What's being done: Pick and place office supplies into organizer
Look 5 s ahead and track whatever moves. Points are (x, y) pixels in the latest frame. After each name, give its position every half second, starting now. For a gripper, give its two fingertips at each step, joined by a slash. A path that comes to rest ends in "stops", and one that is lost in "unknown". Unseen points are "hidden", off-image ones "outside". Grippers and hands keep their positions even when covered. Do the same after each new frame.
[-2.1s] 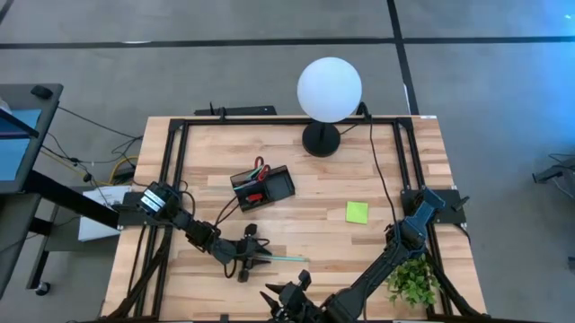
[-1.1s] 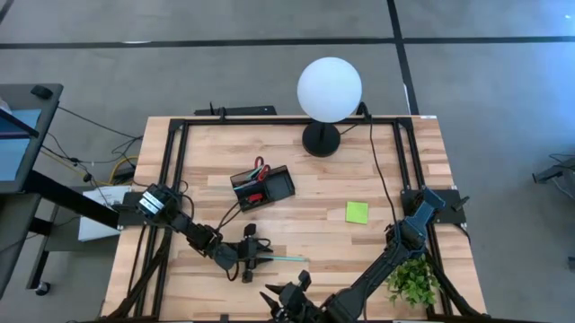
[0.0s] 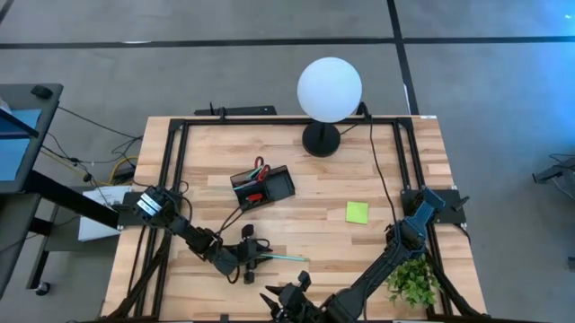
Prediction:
teal pencil: (283, 257) (282, 255) (281, 252) (269, 232) (255, 208) (240, 184) (218, 184) (234, 184) (244, 184) (242, 185) (234, 185)
robot's left gripper: (270, 249)/(270, 255) (270, 250)/(270, 256) (271, 252)/(271, 253) (275, 255)/(275, 256) (264, 231)/(264, 232) (227, 190)/(227, 190) (203, 178)/(203, 179) (218, 184)/(218, 185) (228, 179)/(228, 183) (236, 174)/(236, 174) (222, 167)/(222, 167)
robot's right gripper: (261, 295)/(265, 288) (261, 295)/(265, 288) (261, 295)/(265, 288) (261, 295)/(265, 288) (260, 294)/(265, 287) (267, 301)/(271, 293) (263, 295)/(268, 288) (262, 298)/(266, 291) (262, 298)/(266, 291) (263, 296)/(268, 289) (283, 303)/(288, 296)

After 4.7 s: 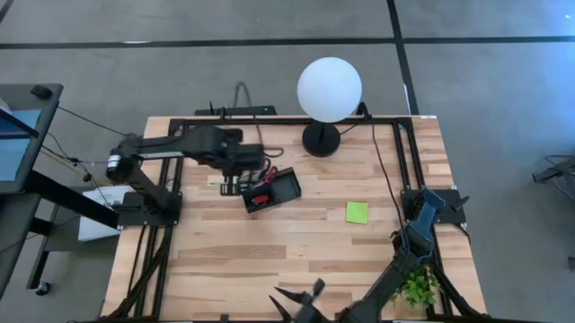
robot's left gripper: (237, 166)/(237, 166) (210, 186)/(210, 186) (209, 188)/(209, 188) (223, 179)/(223, 179) (230, 167)/(230, 167) (215, 165)/(215, 165) (212, 173)/(212, 173) (212, 174)/(212, 174) (210, 176)/(210, 176) stops
robot's right gripper: (269, 296)/(274, 289) (283, 304)/(287, 297) (279, 298)/(284, 291) (278, 296)/(282, 290) (282, 305)/(287, 298) (302, 268)/(305, 264) (333, 212)/(336, 210) (342, 211)/(344, 208) (348, 218)/(351, 216) (349, 226)/(354, 218) (347, 219)/(354, 209)

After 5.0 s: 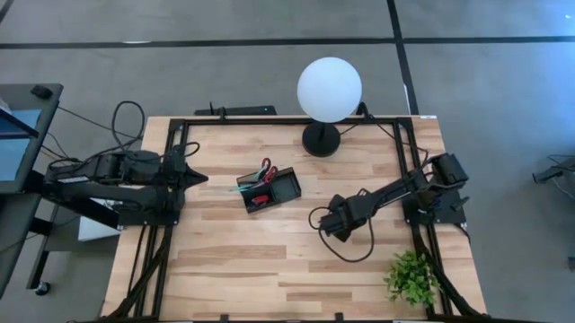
green sticky note pad: hidden hidden hidden (314, 188) (300, 186) (286, 184) hidden (284, 188) stops
robot's right gripper: (347, 219)/(354, 209) (349, 215)/(353, 209) (347, 212)/(347, 212) (310, 196)/(310, 196) (284, 185)/(284, 185) (283, 188)/(283, 188) (281, 183)/(285, 176) (284, 185)/(289, 175) (315, 166)/(321, 155) (328, 190)/(333, 180) (347, 192)/(350, 183)

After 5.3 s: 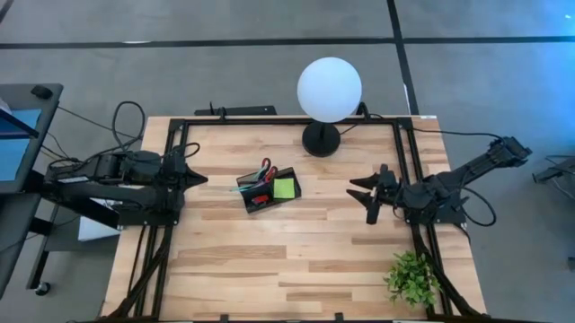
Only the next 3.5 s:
robot's right gripper: (346, 191)/(349, 182) (356, 198)/(358, 188) (361, 199)/(362, 189) stops

